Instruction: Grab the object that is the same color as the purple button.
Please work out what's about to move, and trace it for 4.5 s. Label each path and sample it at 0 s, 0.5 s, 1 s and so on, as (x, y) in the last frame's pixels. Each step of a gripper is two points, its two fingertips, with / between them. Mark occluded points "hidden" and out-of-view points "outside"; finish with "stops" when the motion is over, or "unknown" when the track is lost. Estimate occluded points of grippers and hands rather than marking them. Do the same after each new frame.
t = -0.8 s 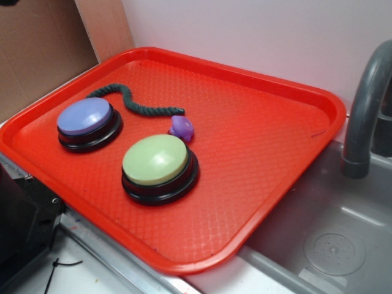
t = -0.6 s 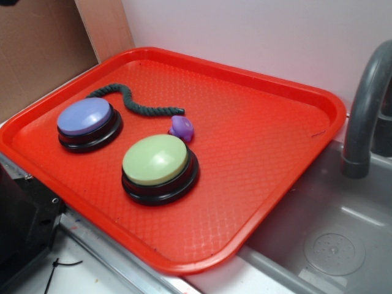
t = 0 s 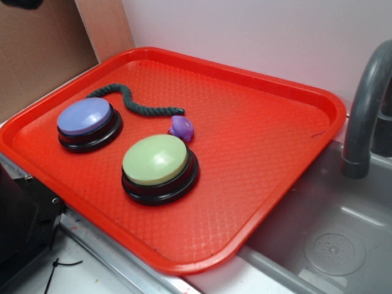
purple rubber duck: (181, 129) (181, 129) (181, 129) (181, 129) (181, 129) (182, 129) (183, 128) (173, 120) (146, 78) (117, 39)
robot's right gripper: outside/(43, 6) (66, 29)/(118, 23) (118, 65)/(172, 51) (151, 91)/(200, 75) (162, 115)/(209, 103) (168, 128)/(213, 119) (180, 132)/(204, 126) (174, 126)/(195, 122) (148, 76)/(168, 77) (117, 30)/(134, 32)

